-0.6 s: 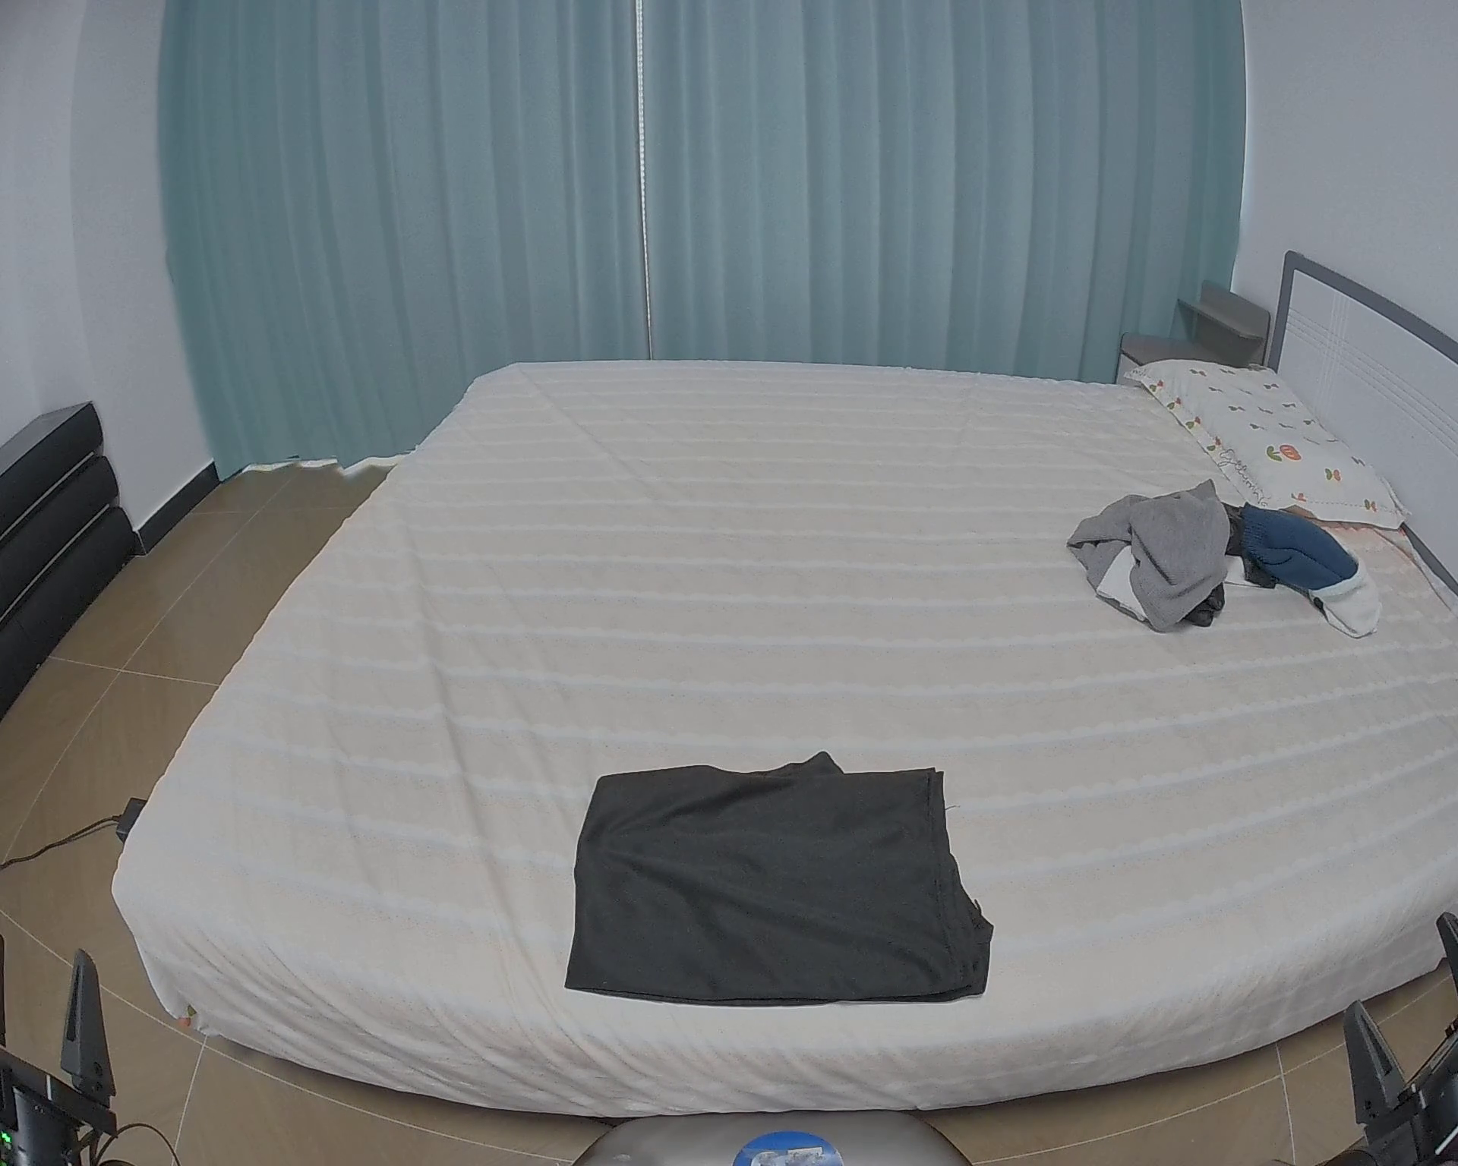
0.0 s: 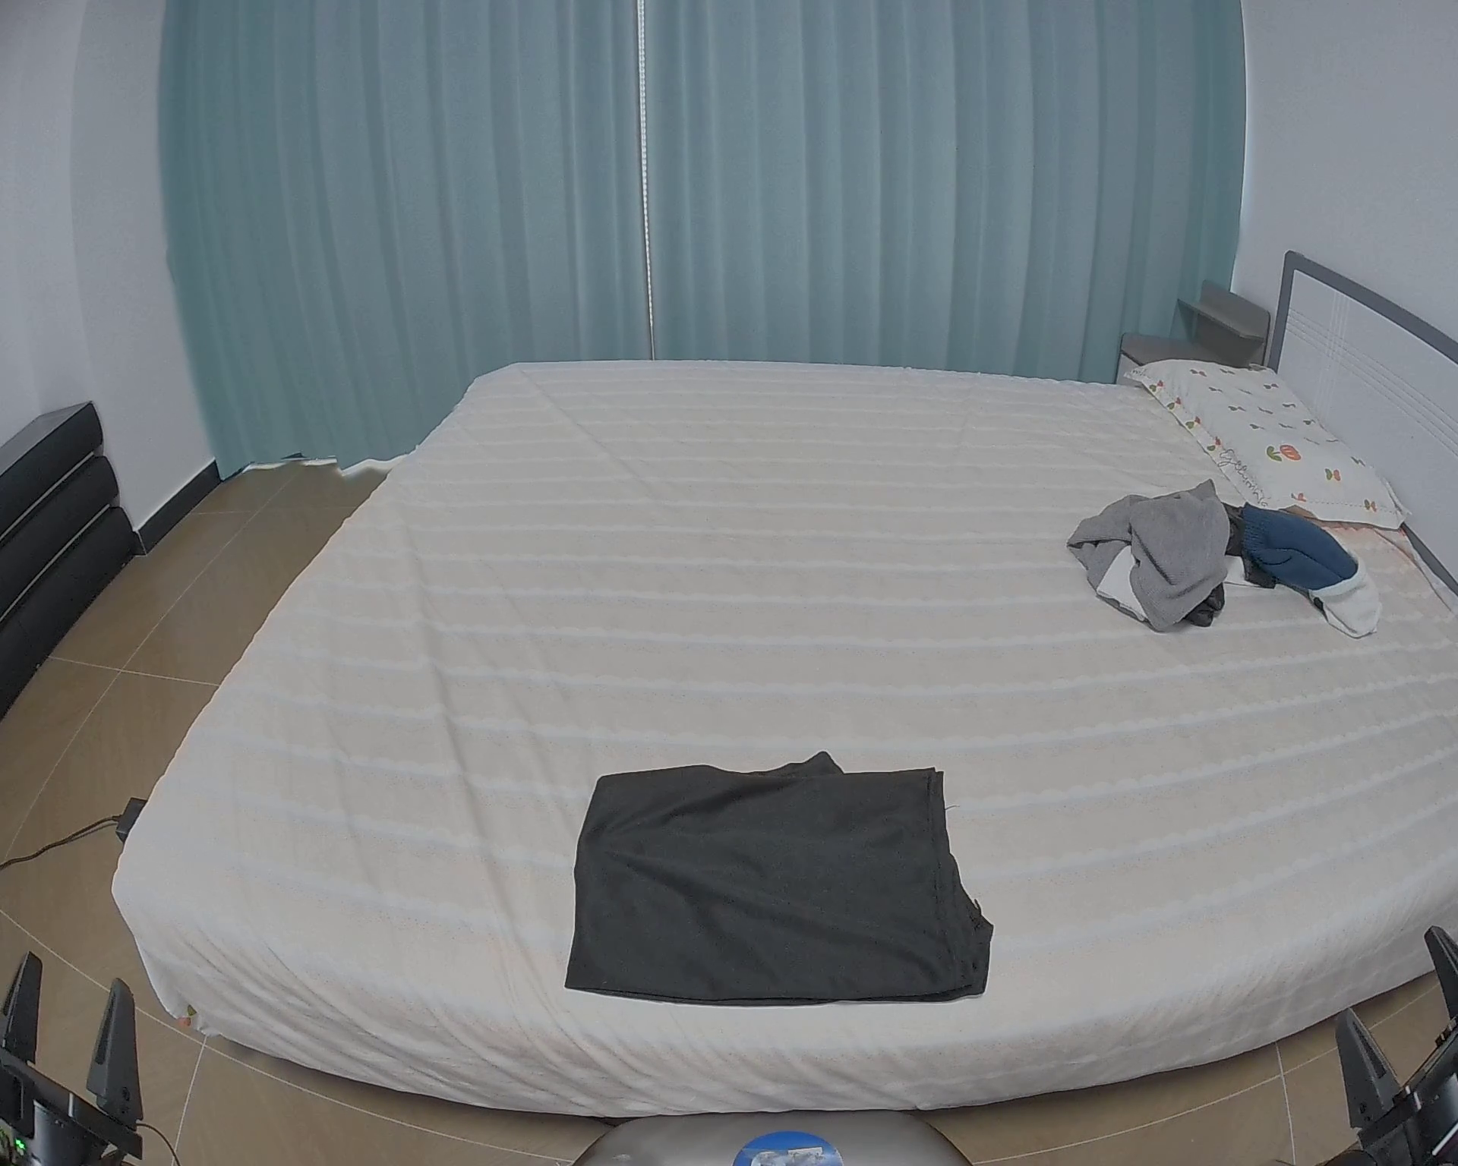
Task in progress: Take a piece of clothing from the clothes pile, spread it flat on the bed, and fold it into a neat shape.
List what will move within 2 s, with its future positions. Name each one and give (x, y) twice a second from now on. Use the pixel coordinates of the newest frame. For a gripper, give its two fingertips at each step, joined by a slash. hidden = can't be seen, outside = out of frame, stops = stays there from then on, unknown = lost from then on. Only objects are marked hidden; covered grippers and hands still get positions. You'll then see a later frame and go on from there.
robot's left gripper: (44, 960)/(130, 991) (69, 970)/(170, 1024) stops

